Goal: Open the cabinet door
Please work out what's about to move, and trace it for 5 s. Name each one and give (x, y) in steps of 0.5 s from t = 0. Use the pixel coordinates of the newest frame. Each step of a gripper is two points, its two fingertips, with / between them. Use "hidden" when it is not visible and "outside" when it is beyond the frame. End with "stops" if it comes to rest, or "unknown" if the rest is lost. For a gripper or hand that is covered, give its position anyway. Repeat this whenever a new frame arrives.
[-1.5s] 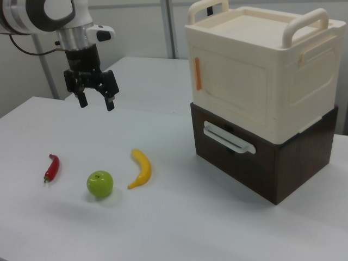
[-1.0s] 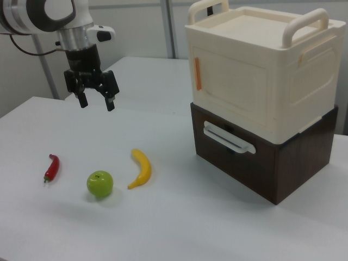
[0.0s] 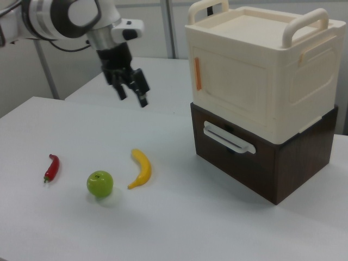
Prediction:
cream cabinet door with copper handle: (229, 85) (229, 85) (229, 85) (229, 85) (229, 86) (229, 86) (227, 87) (224, 88) (222, 89) (220, 91) (218, 92)
gripper: (144, 106)/(124, 99) (188, 97)/(168, 91) (204, 80)/(184, 74) (204, 77)/(191, 73) (202, 75)/(195, 74) (199, 75)/(195, 74) (192, 79)/(189, 78) (186, 86)/(177, 84) (182, 63)/(165, 58) (186, 41)/(165, 37) (190, 55)/(170, 49)

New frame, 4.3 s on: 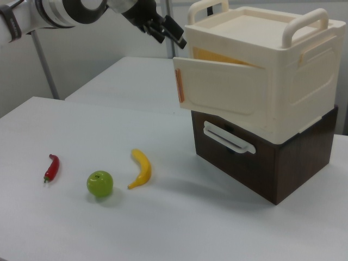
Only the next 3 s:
cream cabinet door with copper handle: (221, 90) (219, 92) (217, 93) (214, 103) (217, 114) (227, 122) (235, 127)
gripper: (184, 45)/(164, 41) (189, 50)/(168, 45) (189, 64)/(169, 59) (181, 84)/(159, 81) (171, 93)/(147, 90) (135, 98)/(112, 95) (104, 112)/(82, 108)

